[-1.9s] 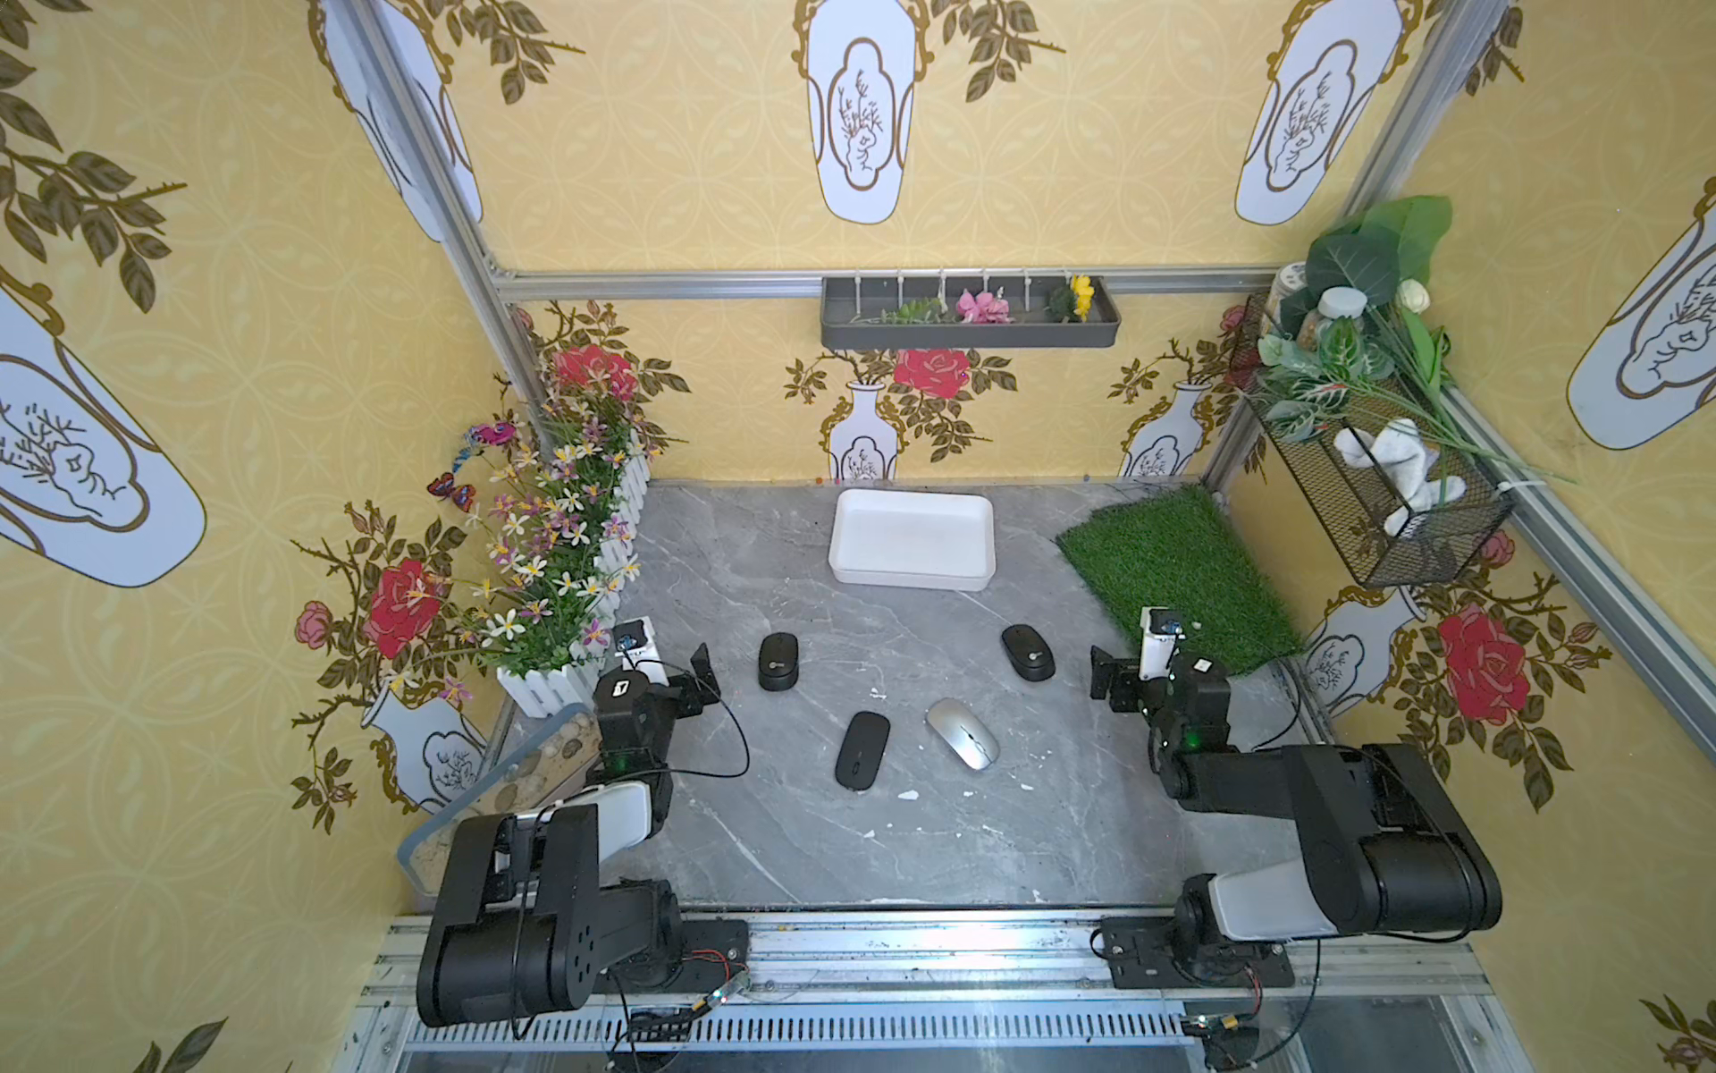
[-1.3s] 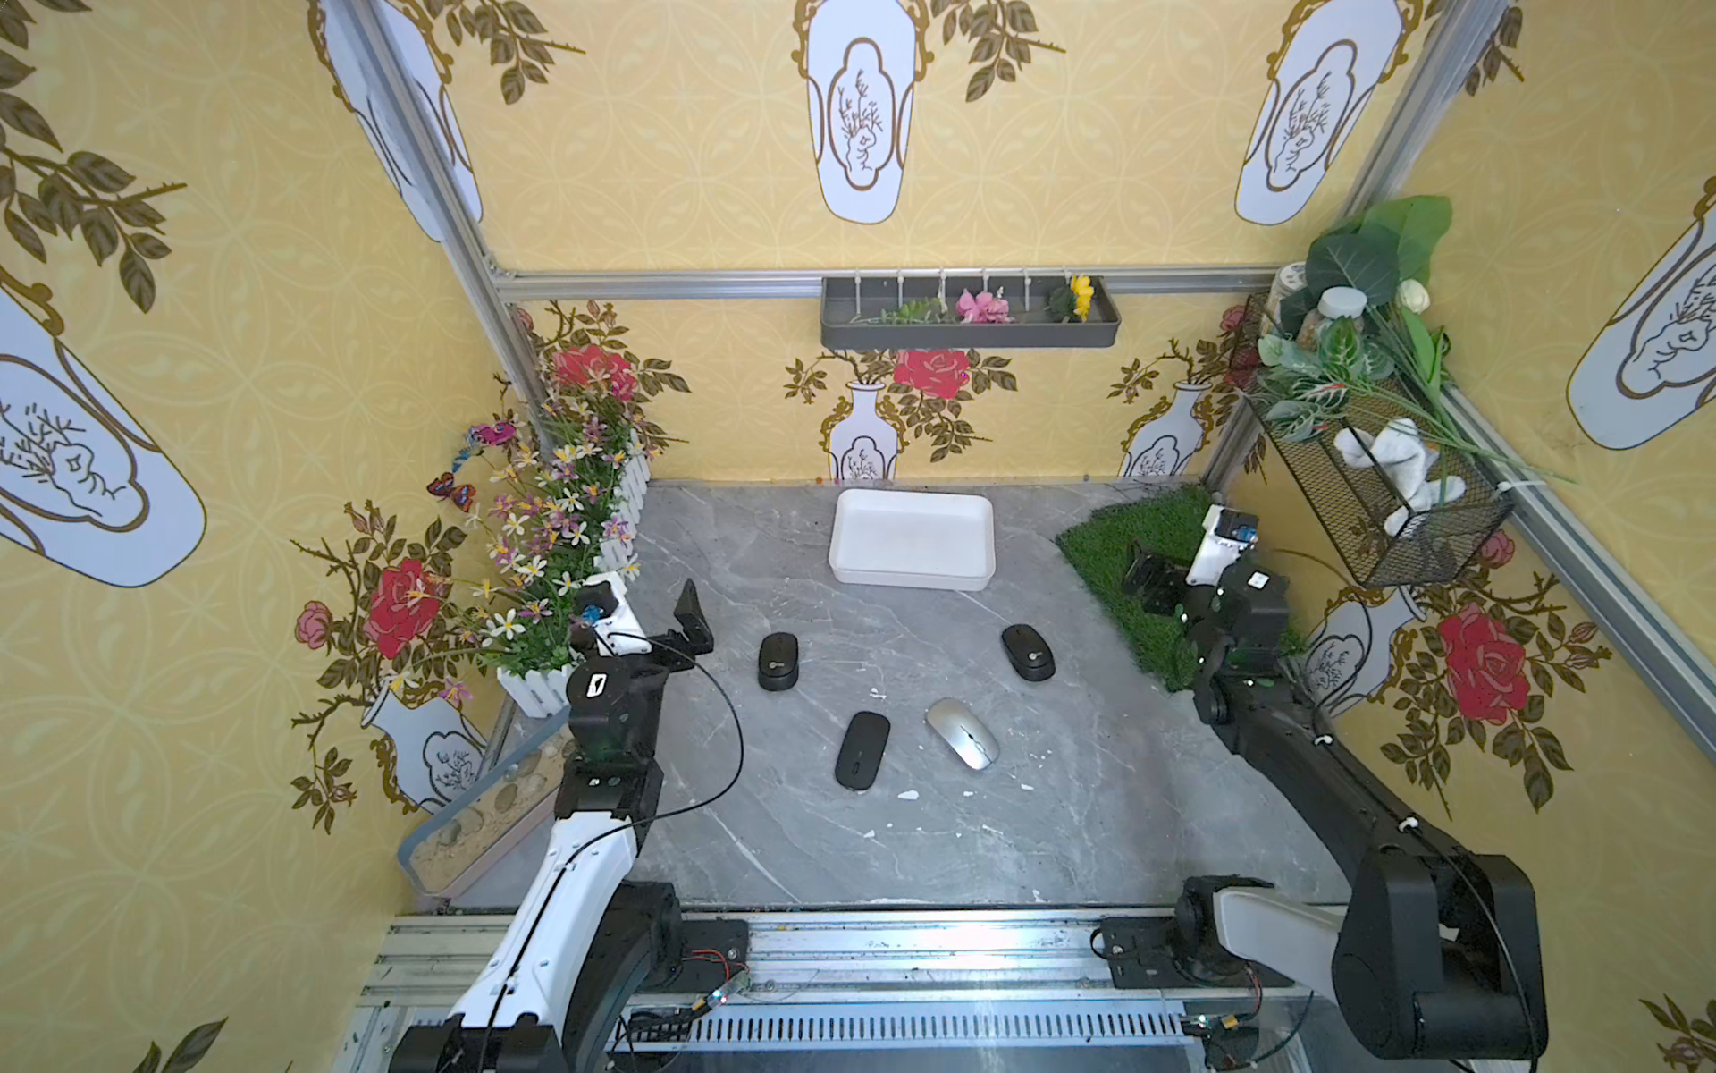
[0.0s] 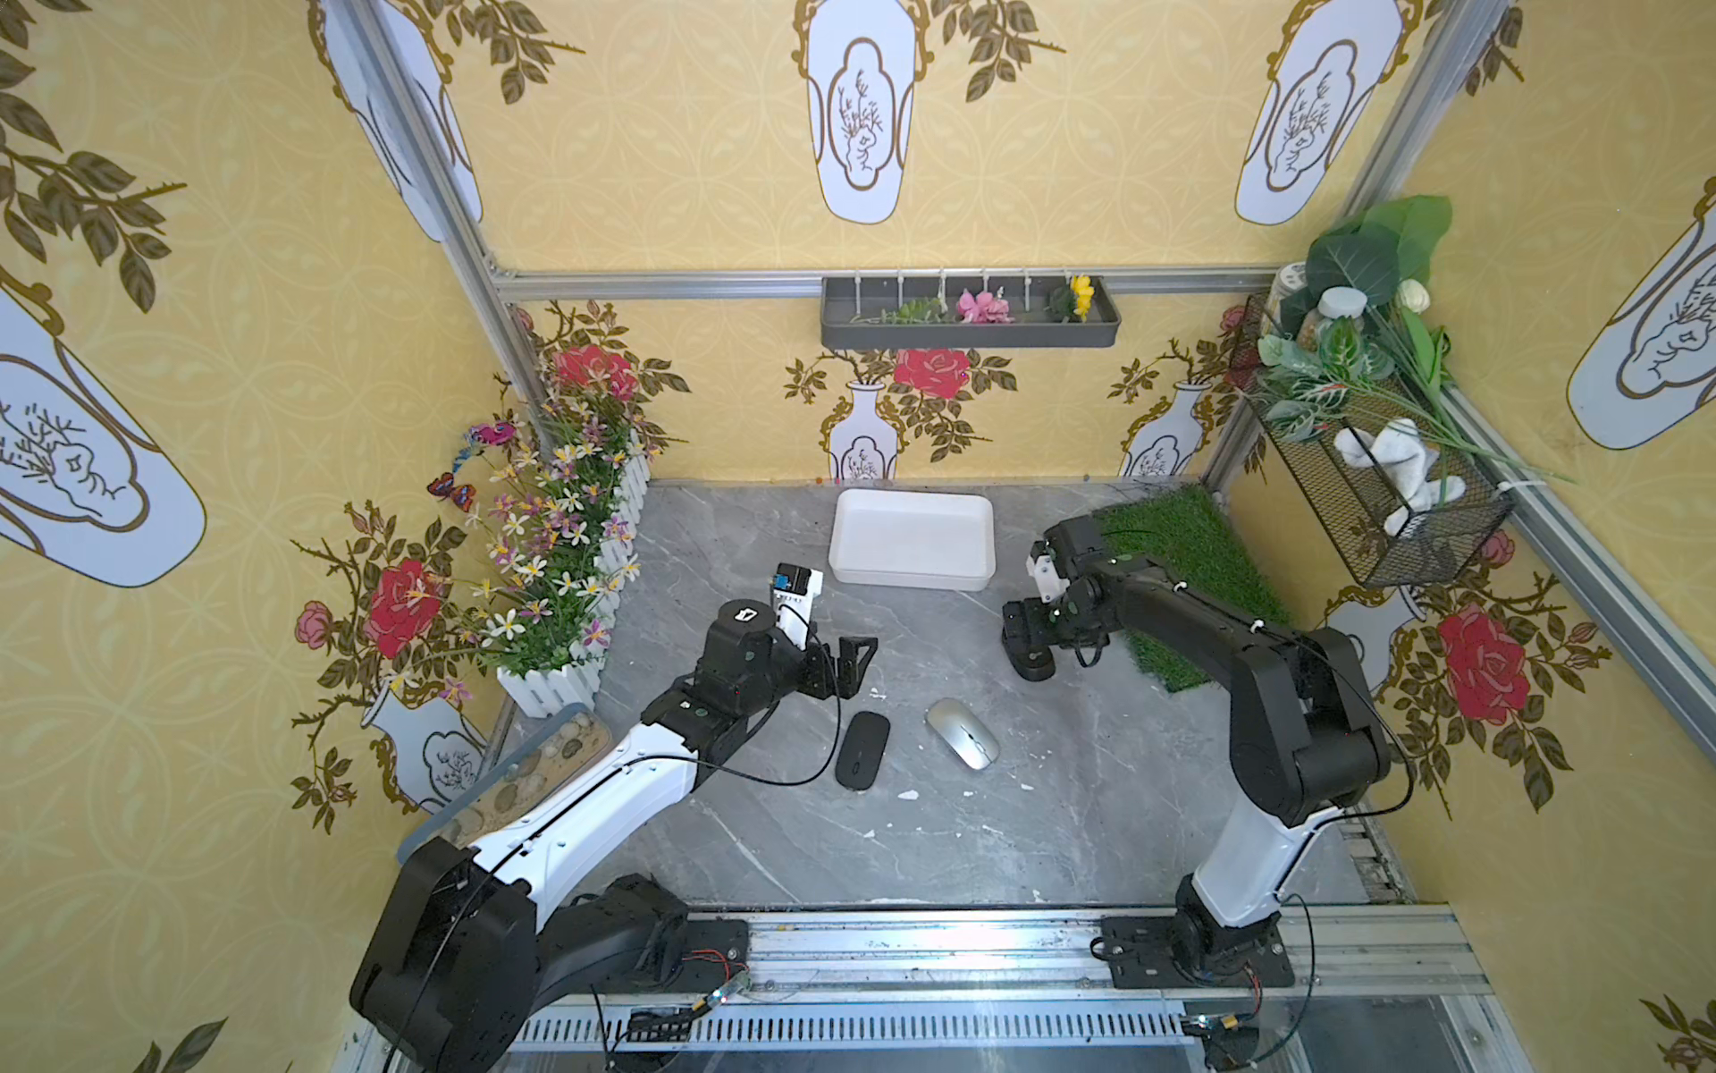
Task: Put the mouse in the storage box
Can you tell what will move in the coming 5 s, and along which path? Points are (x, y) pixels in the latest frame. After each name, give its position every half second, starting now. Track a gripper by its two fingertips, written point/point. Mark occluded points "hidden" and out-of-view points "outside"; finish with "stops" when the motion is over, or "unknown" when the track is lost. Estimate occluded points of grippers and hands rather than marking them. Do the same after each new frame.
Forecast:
white storage box: (912, 539) (912, 539) (912, 539) (907, 539) (904, 557) (908, 599) (904, 632) stops
left gripper: (842, 638)/(877, 644) (826, 593)/(853, 606) (810, 547)/(829, 569) (797, 579)/(816, 600) (772, 617)/(799, 634) (754, 638)/(784, 654) (751, 660)/(782, 675) (753, 672)/(788, 683) (761, 680)/(796, 687) stops
right gripper: (1005, 628)/(1035, 614) (987, 583)/(1011, 575) (968, 539)/(987, 537) (972, 554)/(987, 553) (979, 570)/(993, 568) (985, 611)/(999, 609) (977, 645)/(992, 643) (971, 654)/(995, 651) (991, 648)/(1023, 647) (1004, 650)/(1045, 648) (1004, 665)/(1051, 657)

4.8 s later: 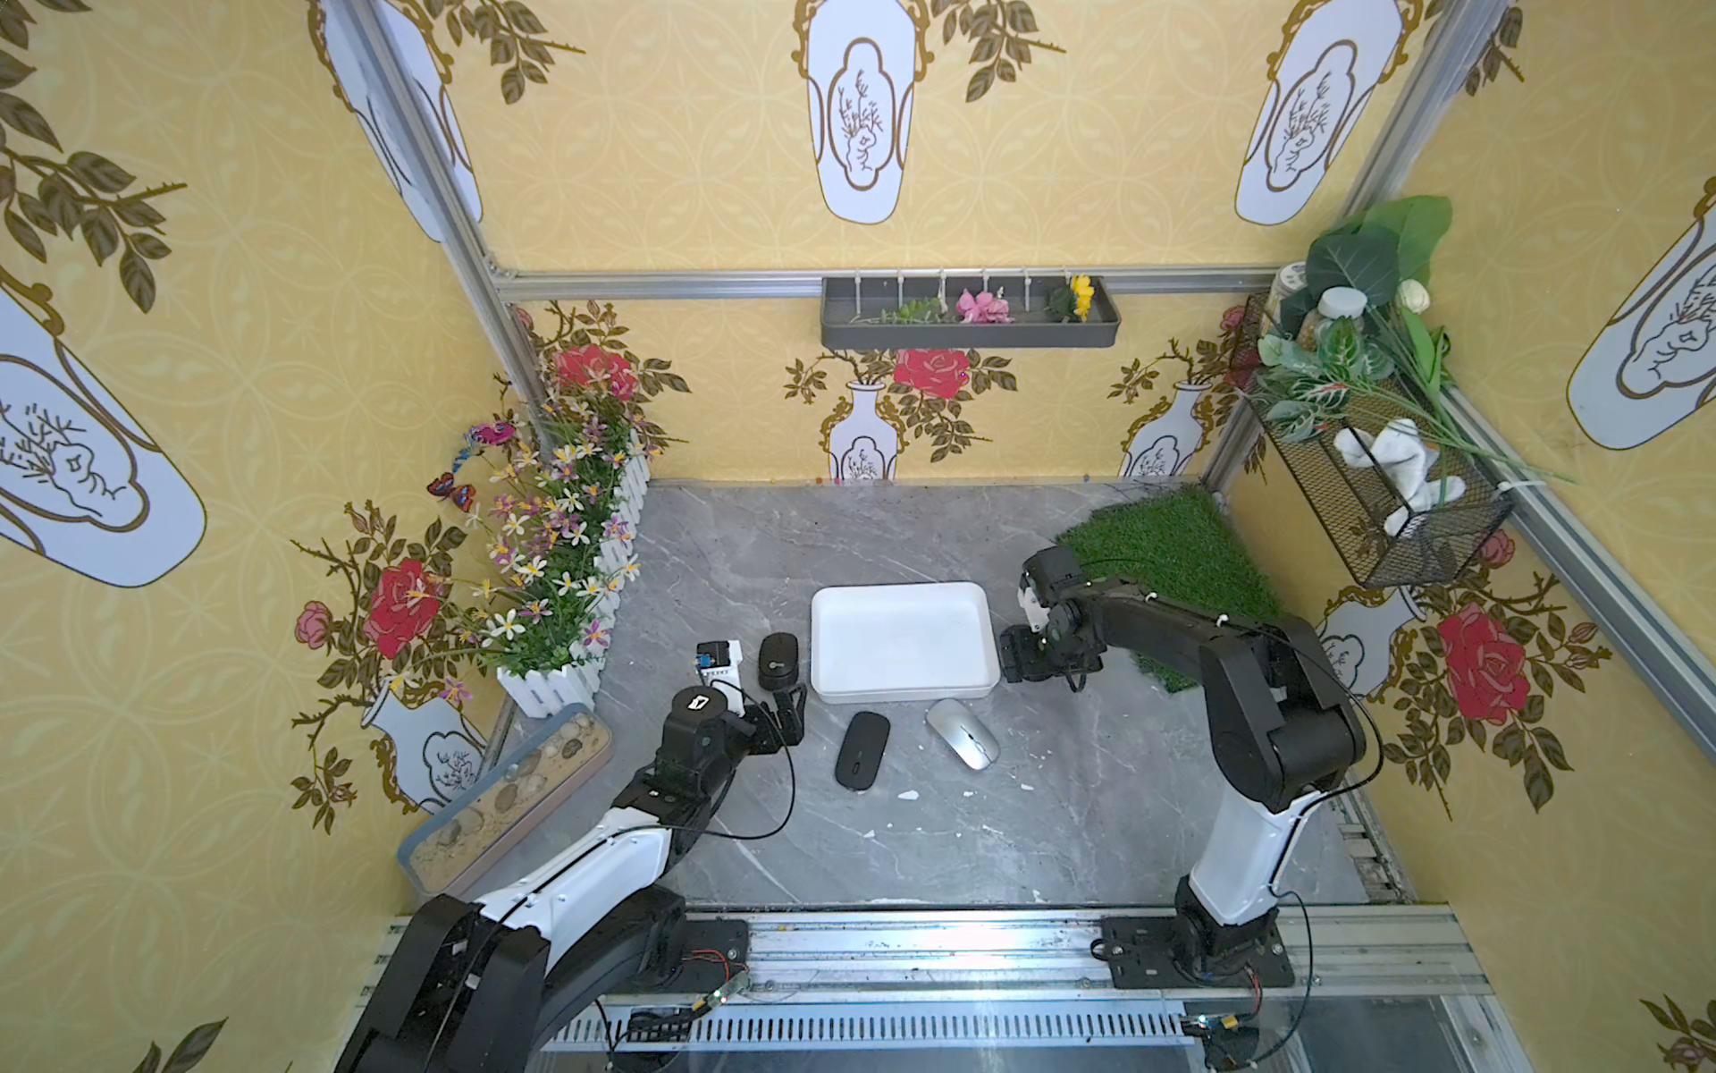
rounded black mouse: (1027, 652) (1028, 651) (1030, 649) (1028, 646) (993, 636) (951, 634) (947, 642) stops
right gripper: (1003, 663)/(1048, 655) (1006, 663)/(1051, 655) (1011, 660)/(1051, 652) (1009, 657)/(1049, 649) (976, 646)/(1015, 638) (935, 645)/(972, 638) (924, 653)/(968, 648) (922, 666)/(970, 658) (944, 728)/(980, 709) (937, 765)/(981, 740) (935, 757)/(981, 734)

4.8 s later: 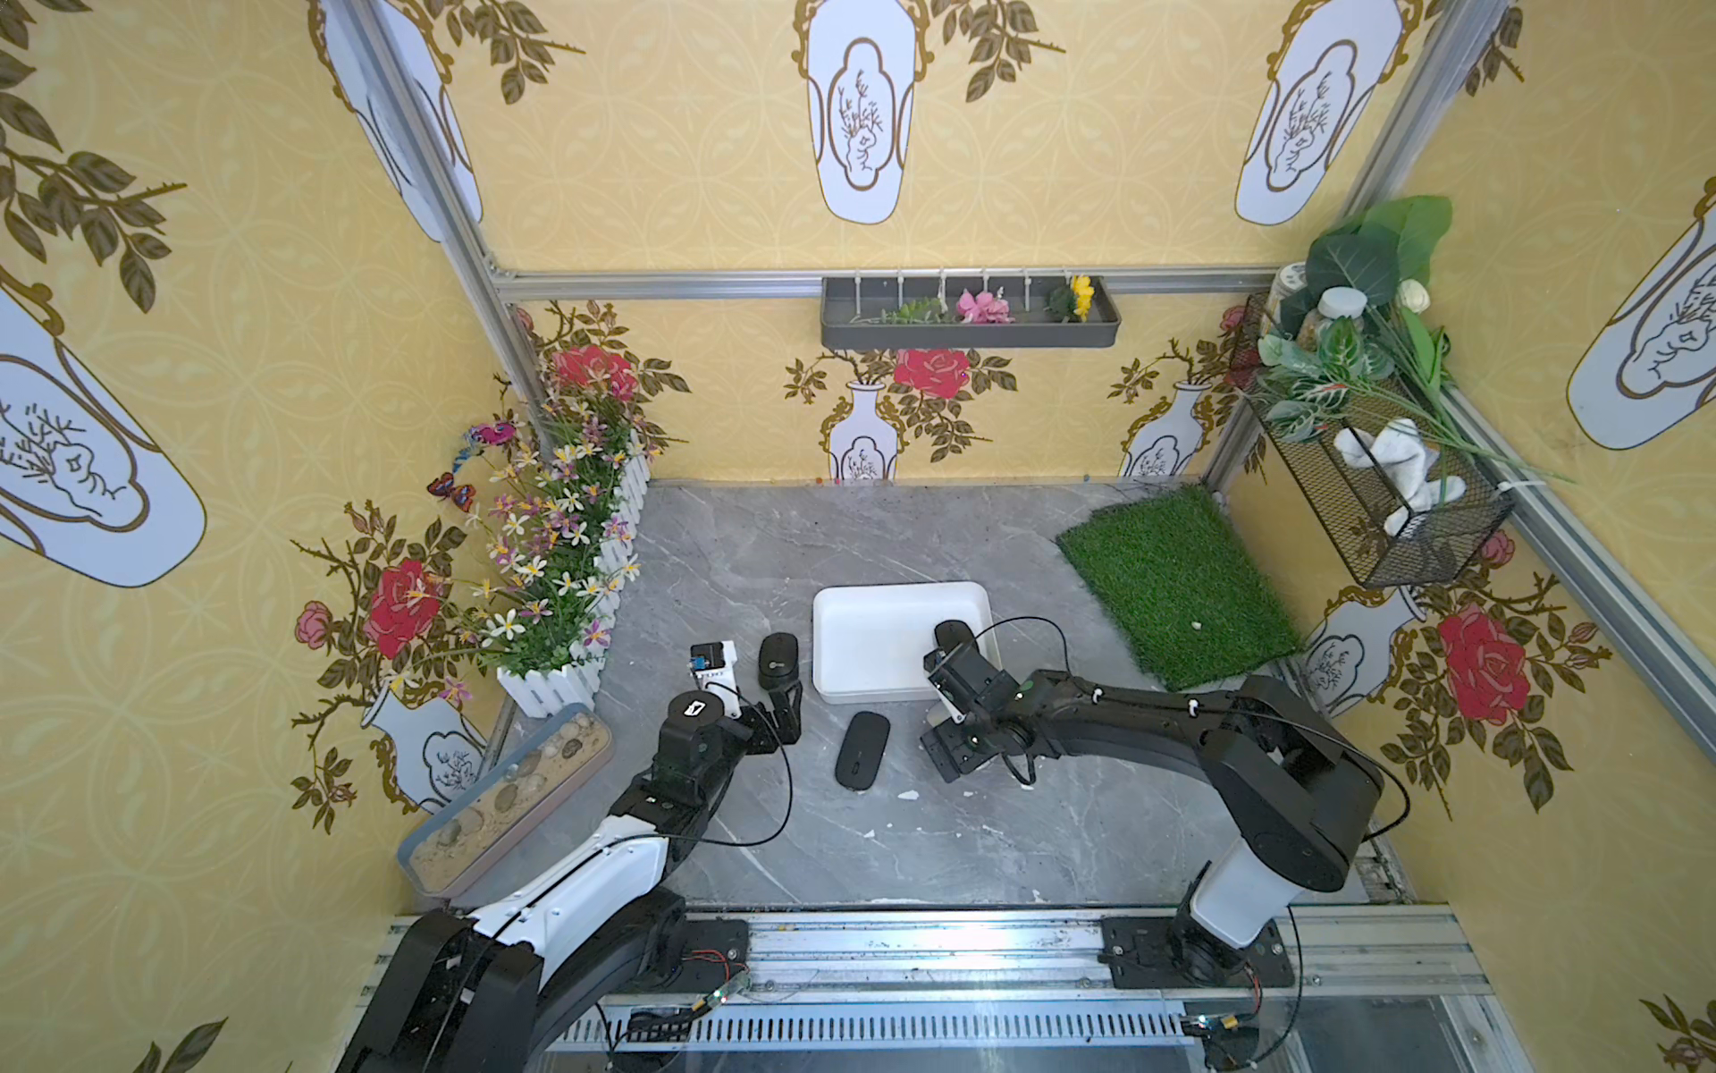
silver mouse: (963, 732) (963, 732) (961, 737) (960, 746) (936, 714) (912, 644) (914, 652) (929, 647) stops
left gripper: (767, 679)/(799, 687) (767, 679)/(801, 687) (768, 679)/(802, 685) (769, 679)/(802, 684) (769, 679)/(802, 684) (767, 679)/(799, 684) (764, 676)/(799, 681) (757, 671)/(792, 679) (821, 685)/(851, 690) (845, 731)/(891, 741) (841, 751)/(898, 764)
right gripper: (933, 759)/(981, 735) (938, 752)/(981, 731) (938, 749)/(980, 731) (938, 751)/(979, 735) (914, 716)/(955, 703) (890, 644)/(930, 638) (893, 652)/(936, 646) (900, 638)/(948, 635) (966, 652)/(1000, 645) (953, 699)/(992, 693) (958, 721)/(998, 715)

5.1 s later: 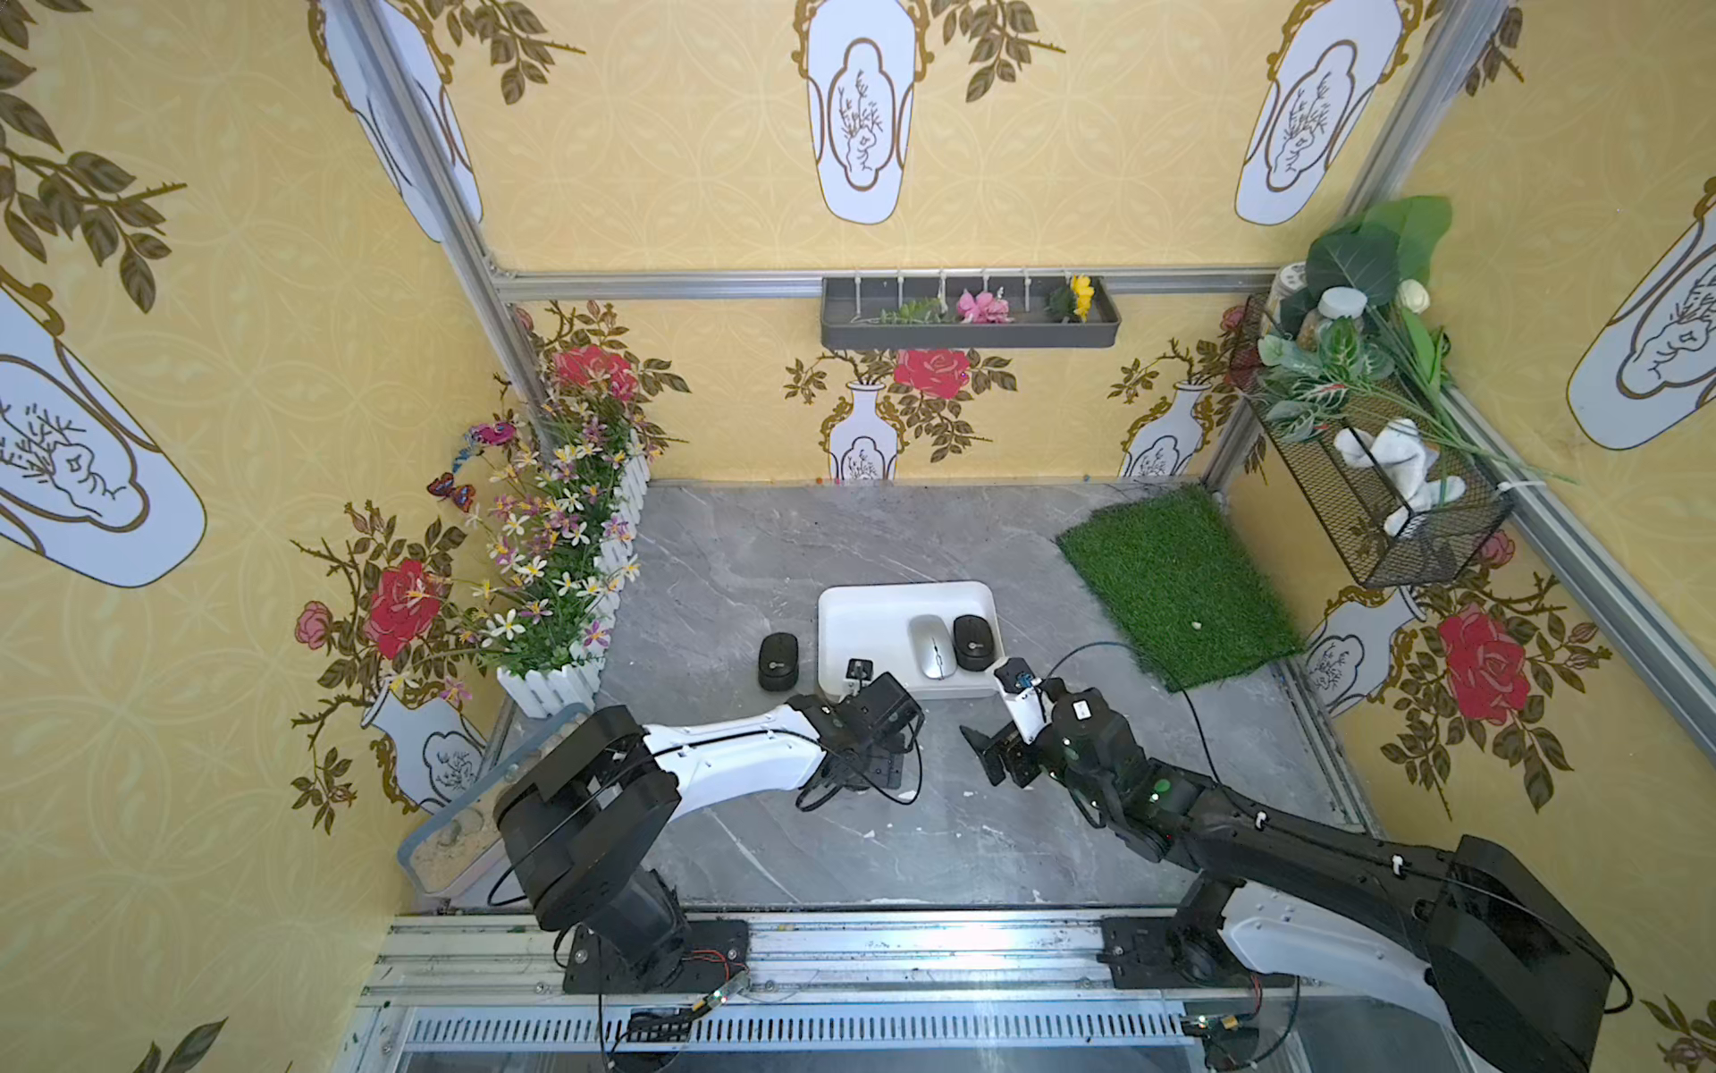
flat black mouse: (861, 748) (861, 748) (865, 748) (880, 727) (892, 681) (890, 644) stops
left gripper: (839, 754)/(898, 767) (839, 759)/(893, 770) (841, 757)/(888, 768) (857, 735)/(901, 743) (871, 689)/(913, 694) (870, 651)/(912, 654) (869, 654)/(914, 657) (861, 629)/(909, 633) (797, 624)/(845, 629) (739, 648)/(787, 653) (752, 661)/(802, 664)

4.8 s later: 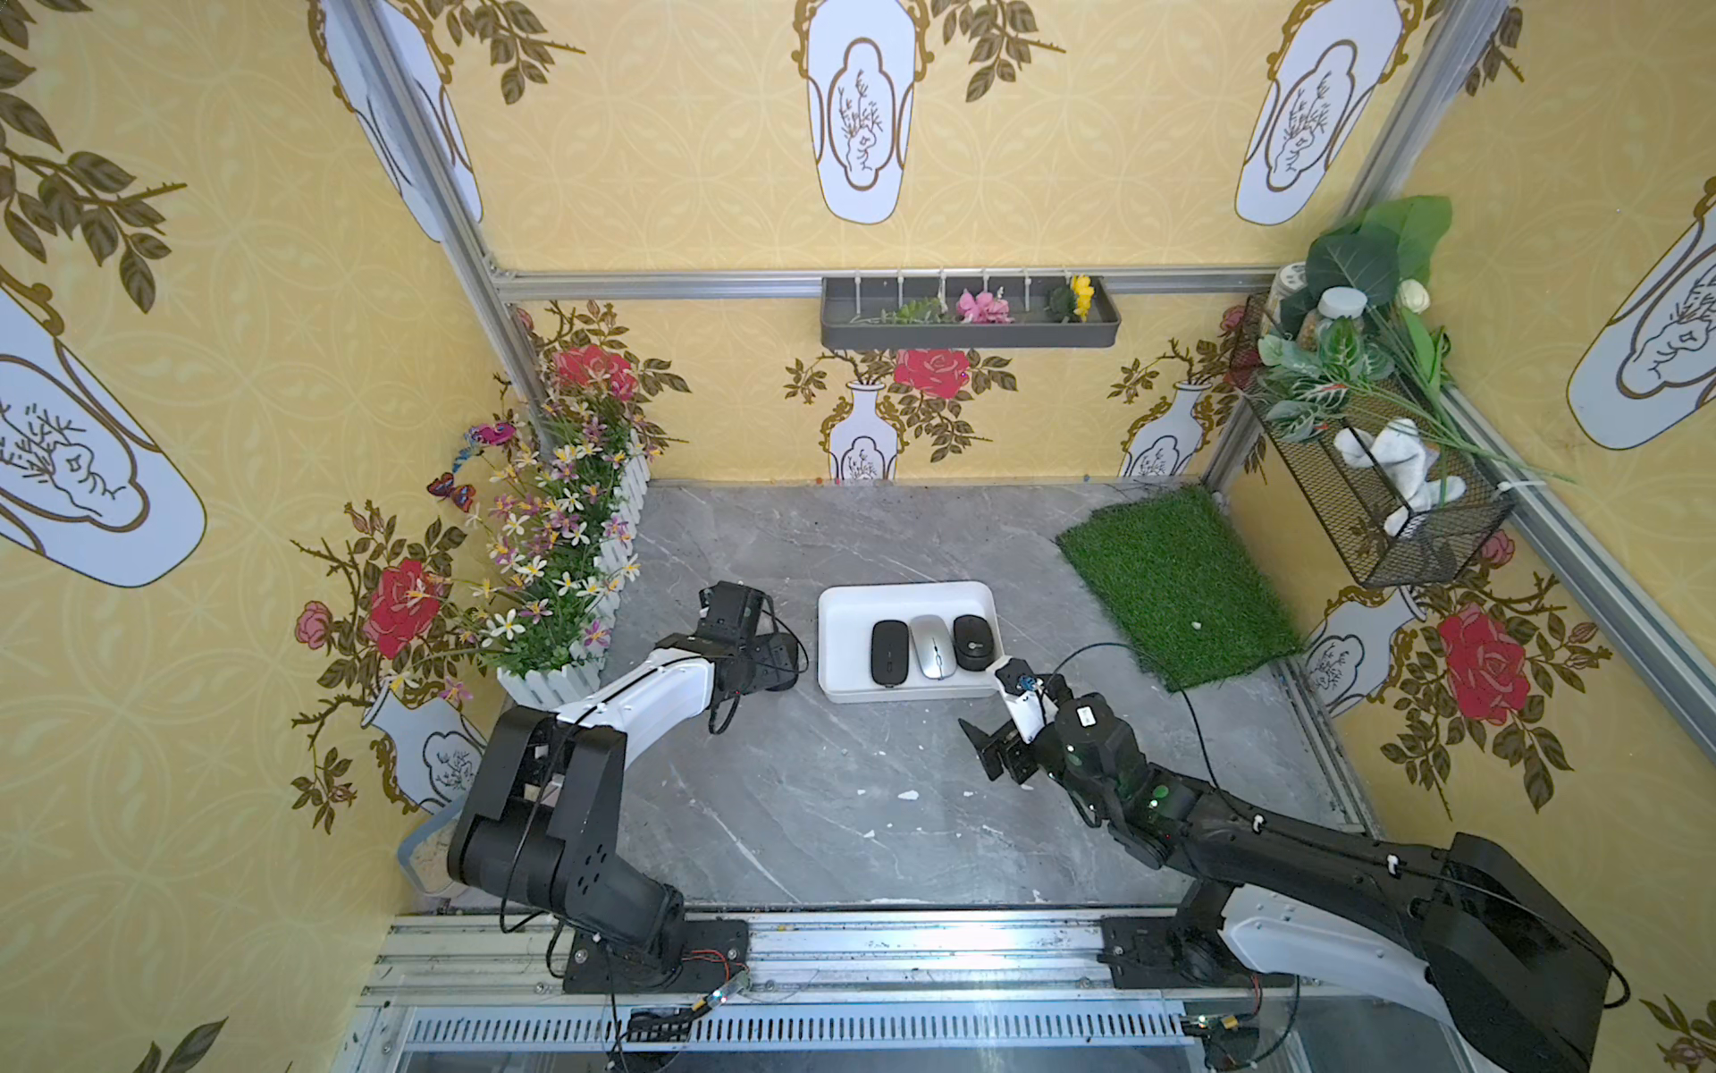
black mouse with logo: (778, 660) (778, 660) (779, 656) (811, 646) (857, 636) (854, 644) stops
left gripper: (751, 660)/(802, 663) (753, 663)/(802, 665) (757, 659)/(802, 662) (790, 650)/(833, 652) (835, 642)/(878, 645) (831, 648)/(877, 651) (826, 619)/(878, 622) (719, 637)/(784, 634) (635, 660)/(703, 652) (643, 641)/(700, 638) (635, 638)/(692, 636)
right gripper: (957, 719)/(998, 714) (957, 719)/(998, 714) (957, 717)/(998, 712) (957, 716)/(998, 711) (957, 716)/(998, 711) (957, 716)/(998, 711) (981, 688)/(1027, 682) (1054, 645)/(1109, 644) (1105, 625)/(1166, 625) (1113, 638)/(1166, 644) (1113, 644)/(1166, 649)

